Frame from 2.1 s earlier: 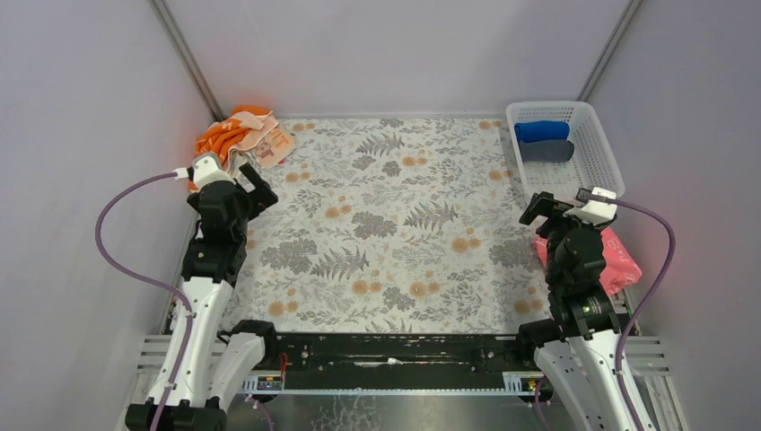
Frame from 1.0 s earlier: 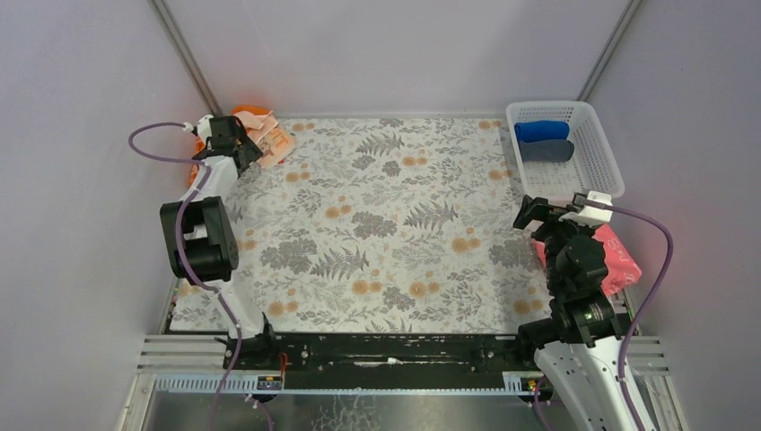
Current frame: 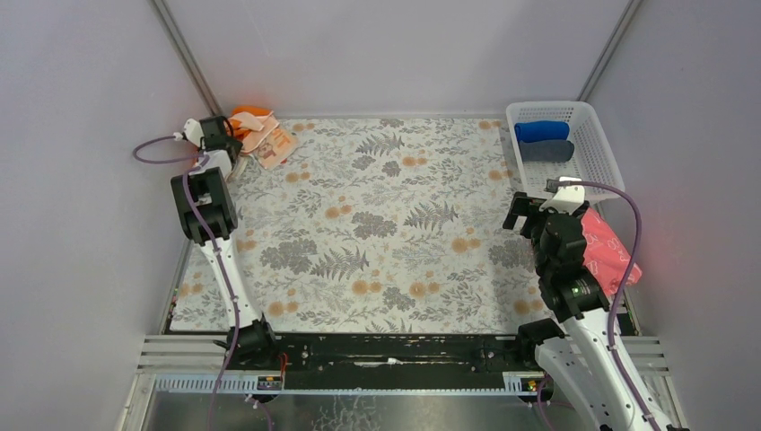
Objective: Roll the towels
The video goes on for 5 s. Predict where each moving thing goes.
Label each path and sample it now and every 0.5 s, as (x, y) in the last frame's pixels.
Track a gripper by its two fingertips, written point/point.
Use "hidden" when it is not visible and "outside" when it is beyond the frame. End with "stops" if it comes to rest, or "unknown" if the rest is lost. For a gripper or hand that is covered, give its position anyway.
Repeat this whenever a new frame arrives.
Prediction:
orange cartoon towel: (231, 138) (229, 137) (228, 135) (225, 137) (221, 141) (220, 142) (220, 141) (221, 125) (262, 132) (349, 174) (435, 216)
robot's left gripper: (221, 155)/(225, 147) (202, 117)/(204, 114) (220, 143)/(223, 136) (220, 147)/(223, 137) (243, 140)/(262, 127) (242, 142)/(263, 136) (243, 135)/(245, 135) (191, 61)/(192, 60) (308, 51)/(310, 51) (396, 95)/(435, 107) (353, 205)/(383, 206)
robot's right gripper: (513, 201)/(552, 206) (509, 202)/(547, 205) (505, 202)/(543, 205) (502, 203)/(540, 205) (501, 203)/(538, 205) (499, 206)/(537, 208) (499, 207)/(536, 208) (501, 205)/(538, 206) (497, 205)/(535, 205) (497, 199)/(535, 198) (481, 206)/(516, 206)

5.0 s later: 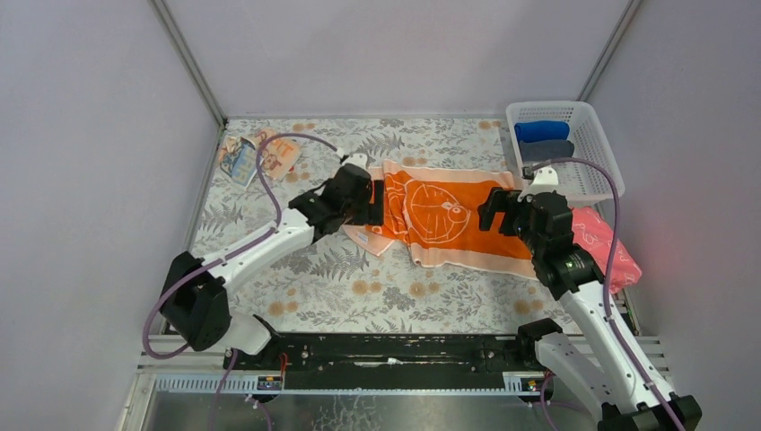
orange cartoon towel: (442, 219) (433, 220) (421, 223) (416, 225) (415, 226) (399, 234) (376, 244) stops
robot's left gripper: (352, 211)/(382, 213) (370, 245)/(383, 245) (310, 257)/(321, 251) (284, 249)/(299, 236) (331, 220)/(348, 212) (286, 245)/(302, 232) (256, 234)/(280, 219) (249, 211)/(276, 200) (243, 215)/(270, 204) stops
robot's right gripper: (480, 207)/(514, 207) (468, 215)/(500, 217) (455, 226)/(485, 228) (447, 230)/(475, 233) (449, 230)/(478, 232) (449, 234)/(478, 236) (446, 215)/(476, 216) (442, 176)/(469, 168) (477, 176)/(496, 164) (482, 183)/(491, 175) (478, 184)/(486, 177)

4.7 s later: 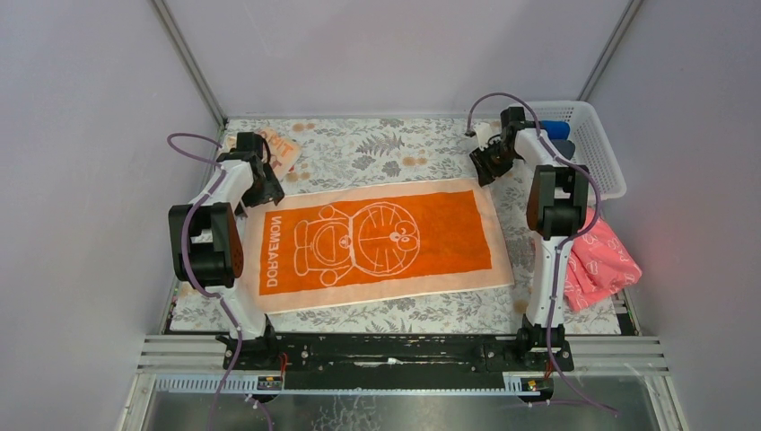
orange cartoon towel: (376, 244) (376, 244) (379, 242) (382, 240) (382, 240) (382, 240) (382, 230) (382, 212) (382, 194) (382, 202) (382, 218)
robot's left gripper: (243, 215)/(271, 204) (244, 215)/(271, 203) (243, 216)/(269, 203) (237, 203)/(257, 193) (248, 201)/(258, 197) (256, 199)/(259, 198) (256, 192)/(257, 191) (251, 161)/(253, 161) (244, 147)/(245, 146) (243, 163)/(244, 162) (244, 202)/(245, 201)
robot's right gripper: (480, 185)/(489, 178) (478, 183)/(484, 177) (482, 181)/(482, 181) (490, 178)/(490, 178) (491, 178)/(491, 178) (491, 178)/(491, 178) (495, 171)/(495, 171) (500, 143)/(500, 143) (502, 130)/(502, 130) (510, 149)/(510, 149) (511, 180)/(511, 180)

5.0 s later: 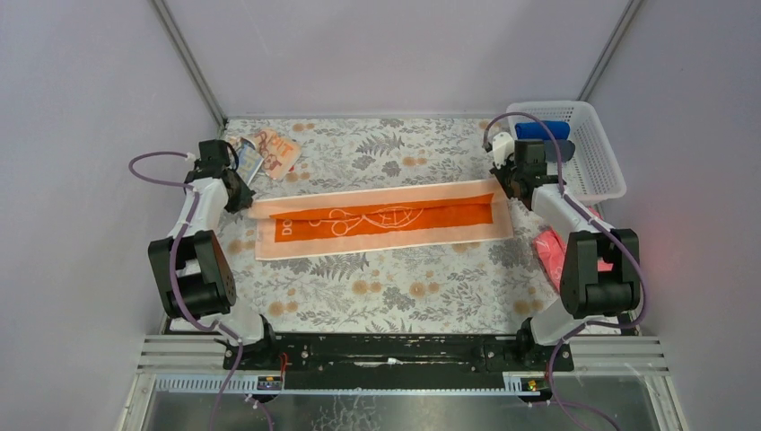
robot's left gripper: (244, 205)/(245, 204) (246, 228)/(247, 227) (249, 243)/(251, 241) (225, 246)/(242, 220) (252, 235)/(273, 209) (249, 258)/(268, 231) (253, 265)/(264, 249) (254, 263)/(262, 252) stops
robot's right gripper: (511, 183)/(511, 183) (510, 204)/(510, 204) (510, 214)/(519, 212) (518, 190)/(541, 190) (487, 198)/(513, 202) (488, 213)/(518, 224) (495, 225)/(522, 237) (499, 229)/(521, 240) (501, 227)/(520, 237) (505, 227)/(519, 234) (511, 231)/(512, 231)

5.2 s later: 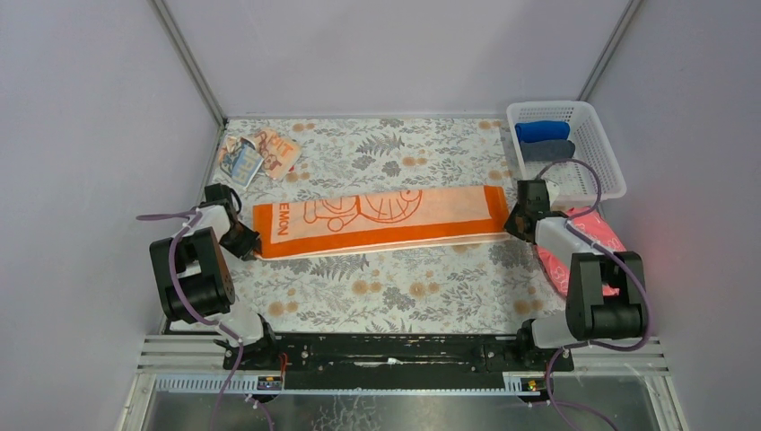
robot's left gripper: (252, 257)/(256, 253) (247, 258)/(250, 255) (244, 259)/(246, 256) (244, 259)/(246, 256) (244, 259)/(246, 256) (244, 259)/(246, 256) (244, 259)/(246, 256) (244, 259)/(246, 256) (242, 260)/(245, 257) (232, 260)/(242, 245) (271, 231)/(288, 218)
robot's right gripper: (513, 229)/(513, 229) (514, 234)/(514, 234) (500, 248)/(508, 252) (485, 235)/(500, 243) (489, 244)/(504, 253) (489, 237)/(505, 247) (484, 235)/(499, 244) (486, 235)/(502, 247) (492, 232)/(507, 246) (497, 233)/(518, 247) (466, 224)/(489, 226)

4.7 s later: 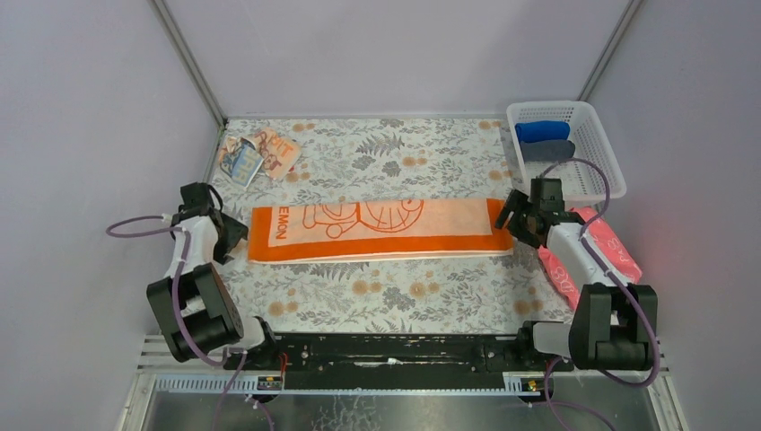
robot's left gripper: (231, 256)/(243, 238) (289, 225)/(307, 214) (278, 218)/(300, 212) (265, 227)/(289, 219) (264, 227)/(287, 219) (264, 227)/(287, 219) (264, 227)/(287, 219) (258, 237)/(280, 230) (252, 246)/(272, 238) (257, 229)/(277, 219) (254, 250)/(271, 237)
robot's right gripper: (495, 225)/(518, 237) (444, 234)/(465, 229) (400, 248)/(405, 234) (393, 254)/(395, 243) (395, 255)/(396, 244) (396, 247)/(396, 246) (397, 250)/(397, 250) (397, 254)/(397, 254) (398, 270)/(402, 251) (437, 245)/(454, 235) (455, 248)/(474, 244)

